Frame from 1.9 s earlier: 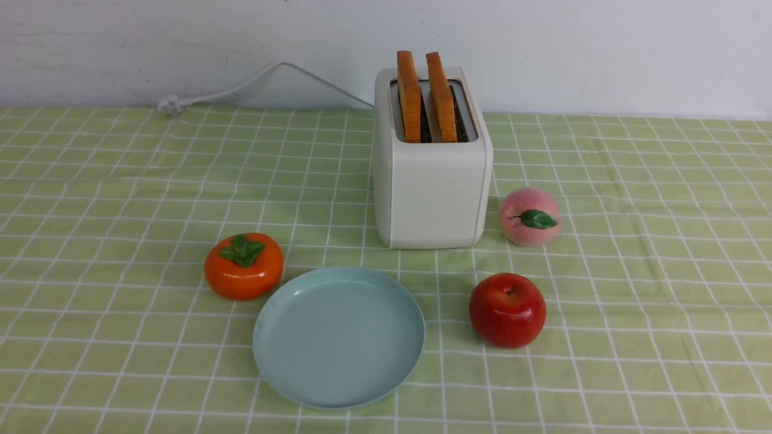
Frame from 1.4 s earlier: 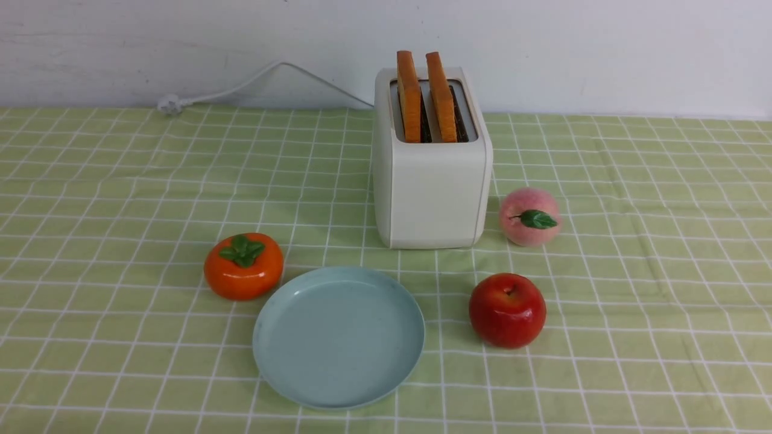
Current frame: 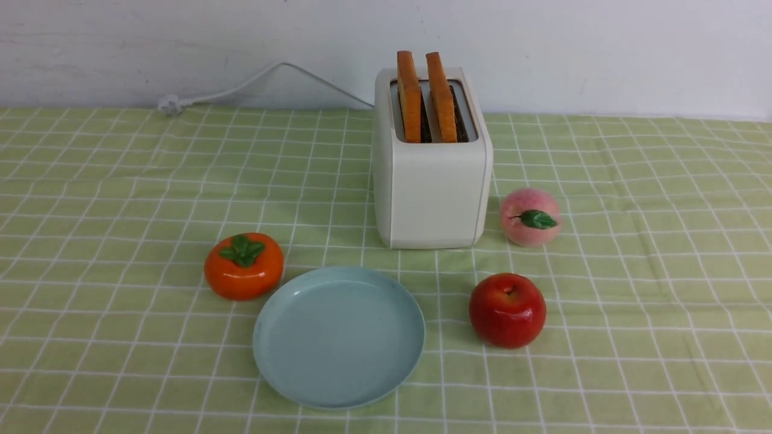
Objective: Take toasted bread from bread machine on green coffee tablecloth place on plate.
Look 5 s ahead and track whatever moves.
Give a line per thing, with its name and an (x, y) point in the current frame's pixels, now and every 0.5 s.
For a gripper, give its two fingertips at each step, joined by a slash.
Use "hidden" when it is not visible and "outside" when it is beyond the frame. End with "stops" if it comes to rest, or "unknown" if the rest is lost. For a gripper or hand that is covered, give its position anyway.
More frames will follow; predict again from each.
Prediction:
toasted bread slice: (409, 99) (409, 99) (409, 99) (409, 99) (409, 99) (409, 96) (410, 93) (396, 39) (365, 218) (364, 288) (346, 315)
robot's left gripper: outside (132, 163)/(132, 163) (386, 95)/(391, 96) (393, 118)/(427, 117) (405, 105)/(438, 106) (396, 91)/(427, 91) (410, 89)/(420, 89) outside (347, 177)/(357, 176) (350, 258)/(359, 257) (325, 273)/(355, 273)

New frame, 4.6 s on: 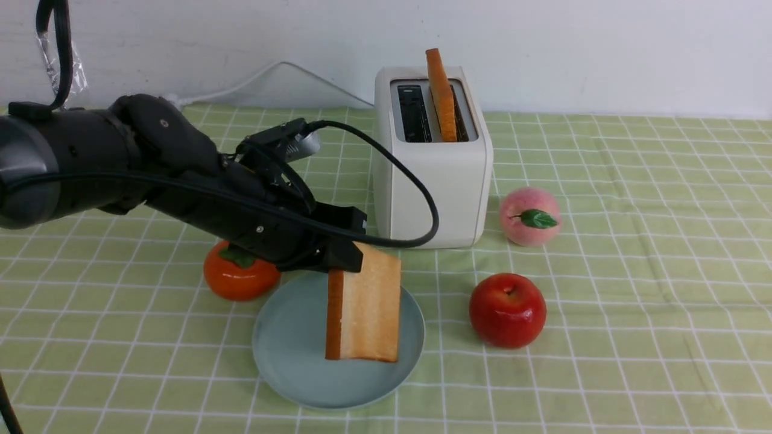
toasted bread slice: (364, 301) (341, 318) (328, 330) stops
toasted bread slice: (442, 99) (442, 99) (442, 99) (442, 99) (442, 99) (442, 99) (444, 95) (447, 89) (435, 73) (355, 236) (343, 295)
robot's left gripper: (350, 265)/(359, 264) (315, 273)/(354, 276) (266, 159)/(315, 172) (176, 170)/(176, 170) (59, 381)/(59, 381) (49, 383)/(49, 383) stops
robot's right gripper: outside outside outside (689, 277)/(693, 274) (500, 164)/(504, 163) (440, 78)/(475, 70) (434, 86)/(469, 79) (443, 75)/(452, 73) outside (367, 193)/(375, 196) (328, 242)/(337, 246)

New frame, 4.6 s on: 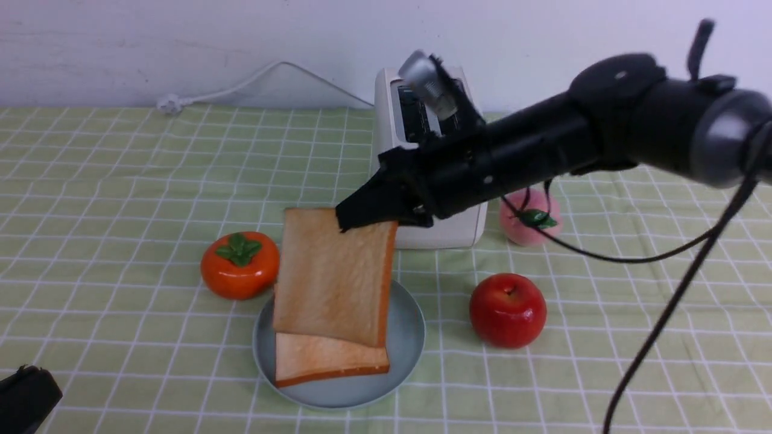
toasted bread slice: (335, 277) (345, 299) (352, 316) (354, 312) stops
robot's left gripper: (48, 381)/(48, 381) (47, 381)/(49, 382) (66, 410)/(69, 412) outside outside stops
robot's right gripper: (343, 215)/(350, 218) (329, 247)/(341, 251) (343, 259)/(373, 260) (451, 197)/(464, 192) (690, 330)/(699, 327) outside outside outside outside stops

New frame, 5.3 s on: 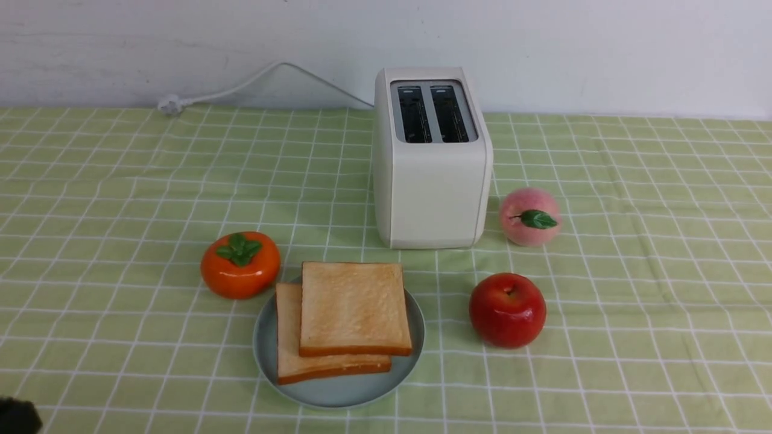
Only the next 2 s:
robot's left gripper: (35, 420)/(45, 423) outside stops

